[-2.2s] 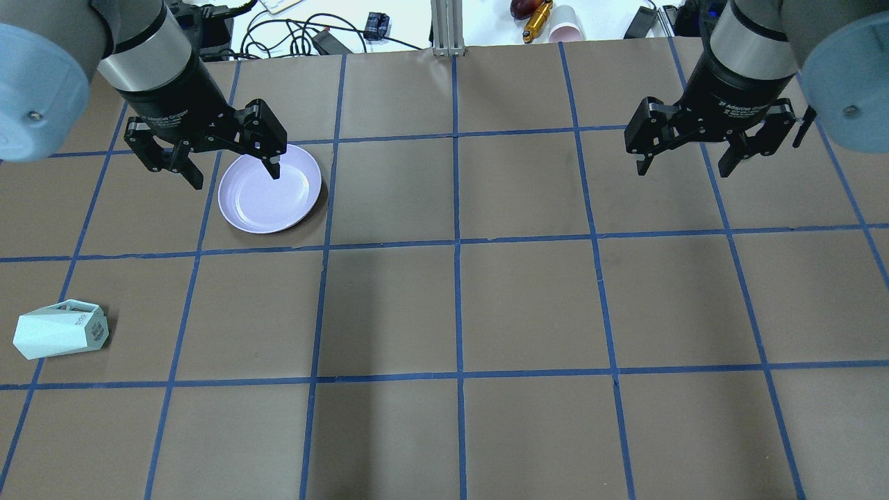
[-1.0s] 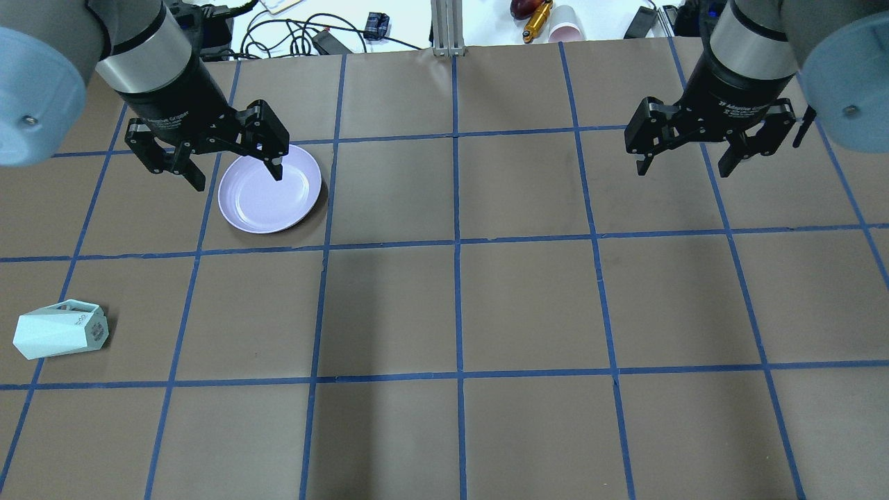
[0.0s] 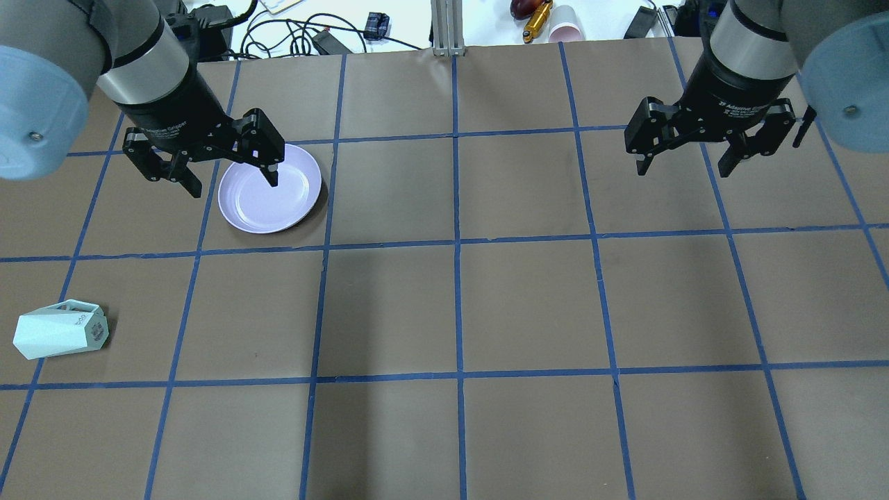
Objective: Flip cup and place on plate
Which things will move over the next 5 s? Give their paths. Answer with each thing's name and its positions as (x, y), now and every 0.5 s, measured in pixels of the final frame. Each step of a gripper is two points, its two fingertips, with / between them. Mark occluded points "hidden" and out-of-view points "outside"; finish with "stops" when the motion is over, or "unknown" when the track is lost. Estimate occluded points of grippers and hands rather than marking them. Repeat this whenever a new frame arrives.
robot's left gripper: (203, 192)/(273, 182) (170, 187)/(238, 171) (110, 187)/(175, 174) (37, 203)/(97, 190) outside/(31, 228) outside/(4, 269) outside/(13, 299) (13, 320)/(33, 312) (33, 323)/(48, 313) (41, 329)/(56, 316) (45, 332)/(59, 316)

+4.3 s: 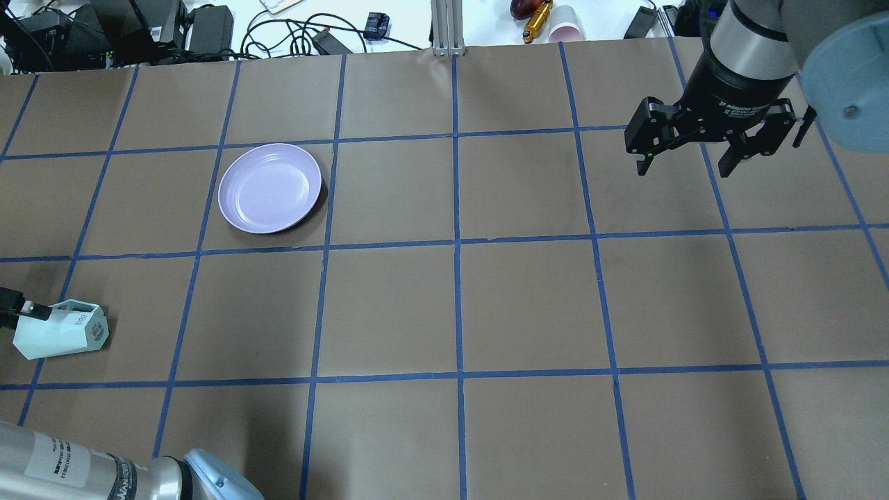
mint green faceted cup: (61, 329) (61, 329) (61, 329) (60, 329) (48, 315) (40, 290) (38, 256) (77, 201) (141, 157) (181, 146) (207, 154)
robot's left gripper: (39, 328)/(53, 316) (44, 331)/(58, 316) (46, 331)/(60, 314) (55, 326)/(63, 316) (51, 310)/(55, 306) (46, 291)/(49, 288) (42, 256)/(46, 254) (85, 190)/(91, 189) (163, 149)/(169, 148) (203, 139)/(209, 139) (227, 148)/(233, 148)

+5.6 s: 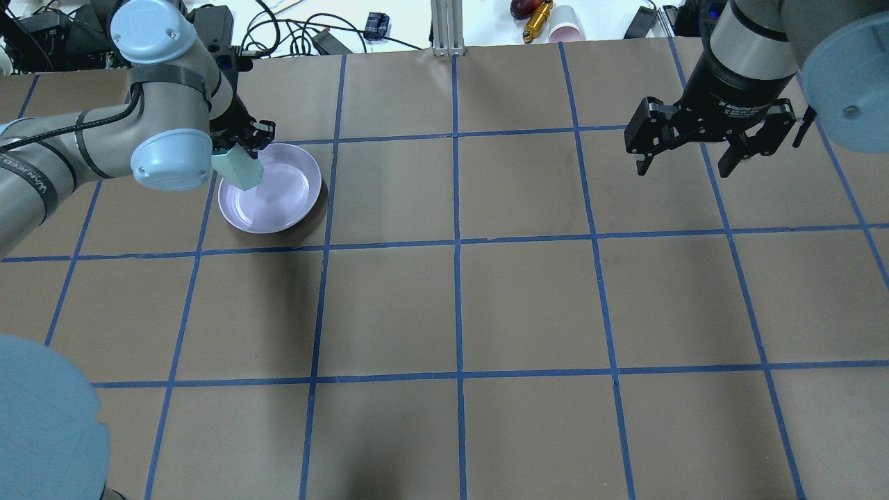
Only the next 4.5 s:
mint green faceted cup: (236, 164) (249, 169) stops
robot's left gripper: (252, 154)/(257, 154) (264, 159)/(269, 159) (271, 165)/(277, 164) (252, 166)/(292, 162) (232, 147)/(284, 141) (199, 126)/(258, 119) (185, 130)/(249, 121) (198, 147)/(263, 134) (195, 155)/(262, 145) (194, 168)/(262, 158)

